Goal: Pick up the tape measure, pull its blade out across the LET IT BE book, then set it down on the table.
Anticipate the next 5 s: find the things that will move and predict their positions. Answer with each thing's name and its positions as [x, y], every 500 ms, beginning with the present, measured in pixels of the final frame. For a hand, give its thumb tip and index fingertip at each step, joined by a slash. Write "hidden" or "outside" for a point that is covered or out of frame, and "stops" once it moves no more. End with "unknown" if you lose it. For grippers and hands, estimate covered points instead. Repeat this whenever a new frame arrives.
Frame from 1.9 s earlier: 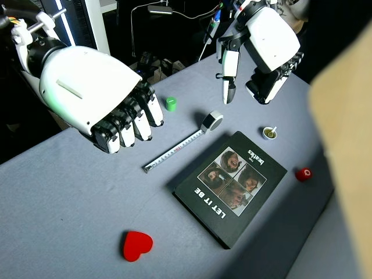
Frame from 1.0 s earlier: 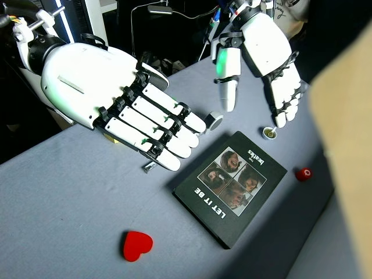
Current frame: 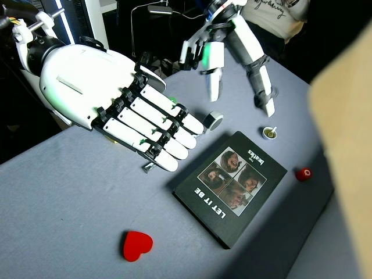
right robot hand: [214, 100]/[270, 115] [199, 106]/[244, 134] [195, 108]/[233, 138] [201, 108]/[234, 137] [205, 108]/[235, 135] [202, 109]/[232, 135] [203, 110]/[231, 134] [202, 109]/[229, 133] [203, 110]/[228, 133] [203, 110]/[227, 133] [205, 112]/[227, 135]

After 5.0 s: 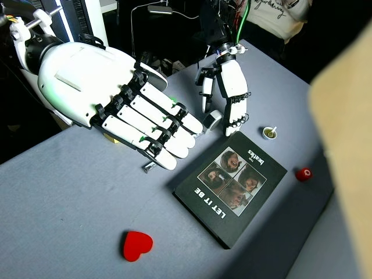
grey tape measure: [191, 138] [184, 133] [183, 133] [203, 137] [224, 146] [242, 145] [251, 145] [254, 146] [256, 147] [258, 147] [261, 148]
left robot hand: [166, 86]/[200, 131] [166, 85]/[201, 128] [170, 79]/[211, 118] [202, 87]/[244, 118] [213, 119]/[245, 138] [221, 143]/[247, 155] [228, 157]/[250, 165] [234, 164]/[254, 169] [238, 167]/[257, 171] [242, 168]/[260, 173] [246, 169]/[263, 175]
right robot hand: [205, 112]/[227, 135] [204, 113]/[213, 125] [204, 113]/[212, 126] [222, 109]/[233, 126] [249, 110]/[260, 129] [261, 113]/[274, 128] [266, 114]/[281, 128] [269, 114]/[284, 127] [270, 114]/[286, 127] [272, 114]/[288, 127] [273, 114]/[290, 127]

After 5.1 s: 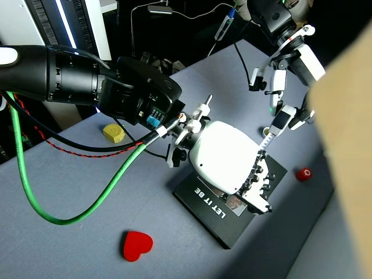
grey tape measure: [261, 148] [263, 147] [263, 147] [263, 147] [263, 147] [263, 147] [264, 147] [262, 149] [261, 152] [257, 159] [254, 164]
left robot hand: [246, 170]/[264, 175] [249, 169]/[268, 173] [249, 169]/[268, 173] [250, 169]/[269, 174] [250, 170]/[269, 174] [251, 171]/[262, 175] [252, 171]/[257, 174] [243, 182]/[250, 185] [233, 197]/[241, 200] [221, 218]/[230, 222] [211, 235]/[220, 240]

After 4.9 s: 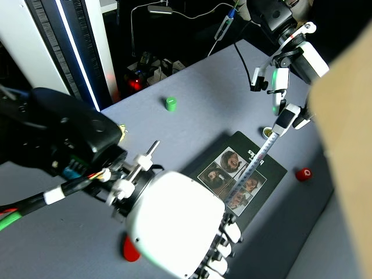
grey tape measure: [254, 163] [252, 166] [252, 168] [252, 170] [253, 170] [261, 170] [267, 169] [266, 167] [261, 168] [258, 167] [257, 168]
left robot hand: [212, 232]/[222, 237] [204, 245]/[214, 251] [201, 249]/[210, 255] [196, 235]/[230, 266] [201, 193]/[252, 250] [199, 139]/[259, 202] [187, 118]/[253, 166] [184, 115]/[246, 159] [183, 115]/[243, 160] stops
right robot hand: [277, 114]/[295, 127] [277, 114]/[295, 127] [277, 114]/[296, 127] [279, 113]/[298, 126] [280, 114]/[299, 126] [287, 115]/[304, 127] [291, 116]/[307, 128] [289, 117]/[305, 129] [286, 120]/[300, 132] [282, 121]/[296, 134] [282, 122]/[297, 134]

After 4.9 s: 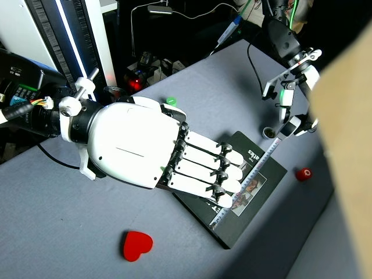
grey tape measure: [257, 167] [254, 172] [250, 175] [237, 161] [216, 138] [208, 135] [203, 140] [198, 146] [205, 148] [205, 149] [209, 150]
right robot hand: [282, 121]/[296, 134] [282, 124]/[297, 137] [281, 123]/[297, 136] [272, 107]/[288, 121] [251, 89]/[265, 103] [239, 89]/[251, 102] [231, 96]/[243, 109] [225, 105]/[238, 116] [232, 109]/[244, 119] [235, 111]/[254, 123] [250, 110]/[278, 122]

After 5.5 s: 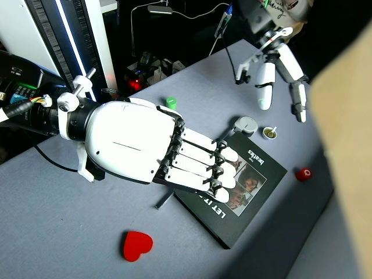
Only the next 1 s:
left robot hand: [180, 117]/[236, 158] [173, 137]/[198, 155] [166, 135]/[187, 143]
right robot hand: [264, 108]/[302, 121] [245, 118]/[272, 138] [212, 121]/[234, 126]

